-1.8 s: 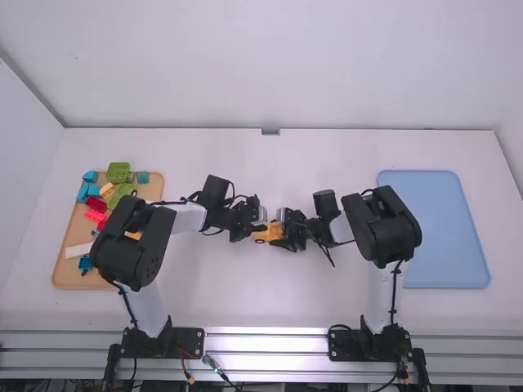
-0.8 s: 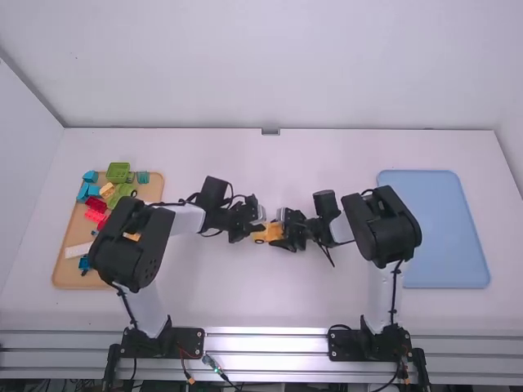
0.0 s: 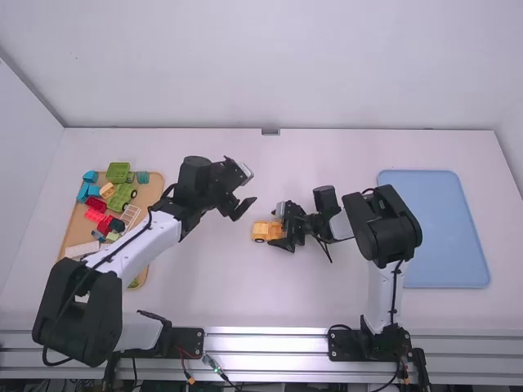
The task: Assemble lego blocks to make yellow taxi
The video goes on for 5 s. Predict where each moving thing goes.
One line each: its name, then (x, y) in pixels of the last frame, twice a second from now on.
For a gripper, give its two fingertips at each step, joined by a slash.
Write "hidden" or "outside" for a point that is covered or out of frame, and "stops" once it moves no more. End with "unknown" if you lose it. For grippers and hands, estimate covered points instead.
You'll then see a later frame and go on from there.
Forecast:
robot's left gripper: (234, 172)/(255, 198) (198, 167)/(227, 180) (116, 176)/(150, 170) (82, 159)/(117, 160) (99, 178)/(115, 187) (100, 180)/(111, 189) (101, 191)/(110, 199) (104, 189)/(113, 197) (103, 192)/(111, 200) (105, 193)/(110, 198) (106, 191)/(110, 195)
robot's right gripper: (269, 242)/(272, 214) (285, 233)/(293, 205) (293, 201)/(306, 169) (298, 194)/(315, 164) (298, 194)/(315, 164) (297, 193)/(316, 165) (296, 194)/(315, 166) (294, 195)/(312, 167) stops

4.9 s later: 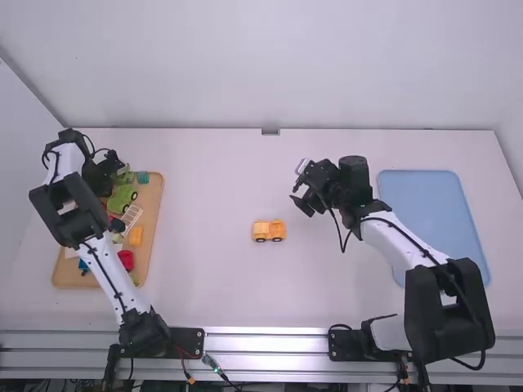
small yellow lego brick: hidden hidden (103, 165) hidden hidden (248, 166) hidden hidden hidden hidden hidden
robot's left gripper: (105, 191)/(110, 195) (107, 191)/(111, 195) (102, 173)/(107, 176) (110, 158)/(116, 161) (198, 153)/(202, 159) (241, 159)/(244, 166) (263, 160)/(265, 167) (265, 158)/(267, 164) (269, 161)/(272, 167) stops
robot's right gripper: (291, 196)/(309, 167) (290, 195)/(308, 167) (290, 176)/(314, 151) (284, 164)/(308, 143) (278, 152)/(300, 135) (274, 161)/(288, 147) (275, 163)/(284, 153) (274, 164)/(281, 158) (272, 165)/(279, 159) (270, 167)/(275, 162) (270, 166)/(274, 163)

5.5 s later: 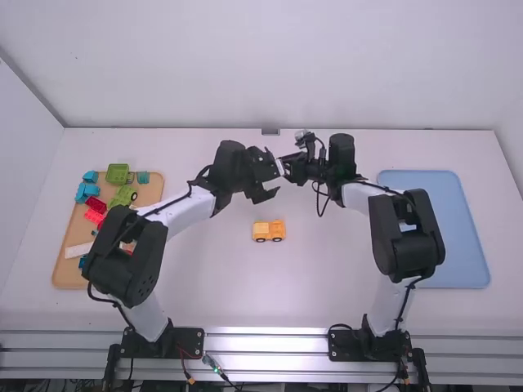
small yellow lego brick: hidden (276, 167) (272, 171) (268, 174) (265, 175) (263, 177) (264, 178) (265, 179) (266, 180) (297, 192) (312, 223)
robot's left gripper: (266, 155)/(278, 186) (244, 137)/(256, 164) (254, 157)/(261, 185) (258, 166)/(260, 192) (261, 166)/(262, 191) (265, 170)/(265, 187) (264, 174)/(264, 186) (263, 176)/(264, 184) (266, 179)/(267, 187) (295, 190)/(296, 198) (309, 220)/(310, 228)
robot's right gripper: (272, 164)/(276, 161) (279, 168)/(281, 162) (276, 173)/(277, 165) (271, 177)/(270, 169) (271, 178)/(270, 170) (265, 181)/(264, 173) (265, 181)/(264, 173) (265, 182)/(264, 171) (281, 186)/(294, 168) (327, 172)/(361, 165) (359, 182)/(397, 188)

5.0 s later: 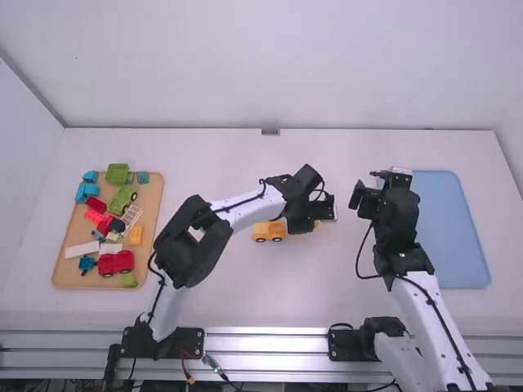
small yellow lego brick: (312, 223) (308, 226) (305, 227) (304, 227) (302, 227) (302, 227) (302, 227) hidden hidden hidden hidden
robot's left gripper: (309, 220)/(310, 228) (302, 221)/(303, 229) (300, 218)/(302, 237) (299, 208)/(301, 238) (253, 154)/(265, 182) (214, 136)/(238, 156) (200, 135)/(229, 150) stops
robot's right gripper: (359, 182)/(397, 188) (360, 182)/(398, 188) (354, 178)/(391, 182) (353, 177)/(391, 179) (333, 173)/(366, 162) (301, 208)/(315, 183) (299, 229)/(307, 202) (299, 238)/(308, 211) (302, 235)/(310, 215) (301, 233)/(306, 220) (303, 226)/(307, 222)

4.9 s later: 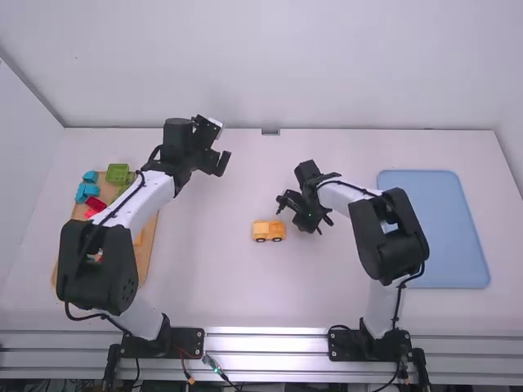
robot's left gripper: (201, 138)/(229, 154) (203, 133)/(231, 149) (203, 133)/(232, 149) (203, 133)/(232, 149) (203, 133)/(232, 149) (203, 134)/(232, 150) (204, 135)/(232, 151) (203, 135)/(232, 151) (198, 139)/(227, 154) (199, 143)/(227, 158) (231, 162)/(247, 187)
robot's right gripper: (303, 226)/(305, 222) (300, 227)/(307, 225) (308, 223)/(315, 226) (306, 215)/(309, 221) (303, 219)/(306, 226) (301, 212)/(308, 241) (297, 190)/(314, 216) (311, 164)/(341, 155) (314, 189)/(319, 160) (317, 200)/(305, 168) (310, 215)/(300, 184)

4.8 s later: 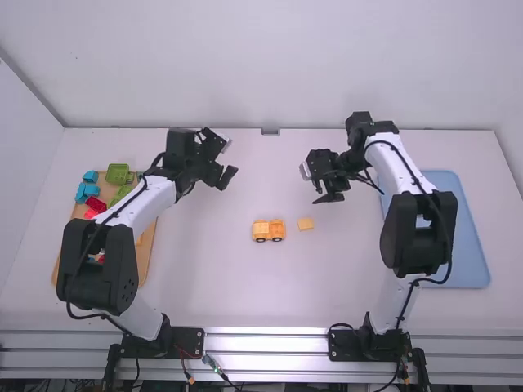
small yellow lego brick: (305, 223) (305, 223) (305, 223) (305, 223) (305, 223) (305, 223) (305, 223) (305, 223) (304, 221) (301, 217) (296, 213)
robot's left gripper: (211, 152)/(236, 169) (247, 171)/(254, 202) (250, 191)/(256, 223) (265, 194)/(269, 227) (267, 199)/(270, 231) (266, 199)/(269, 231) (267, 199)/(269, 231) (266, 199)/(269, 231) (266, 199)/(269, 231) (266, 202)/(268, 234) (267, 215)/(268, 244)
robot's right gripper: (314, 202)/(303, 170) (307, 224)/(299, 193) (303, 230)/(298, 200) (306, 235)/(304, 205) (305, 238)/(302, 208) (309, 236)/(307, 207) (306, 238)/(305, 214) (305, 232)/(303, 215) (305, 230)/(304, 217) (304, 226)/(304, 218) (296, 218)/(295, 210)

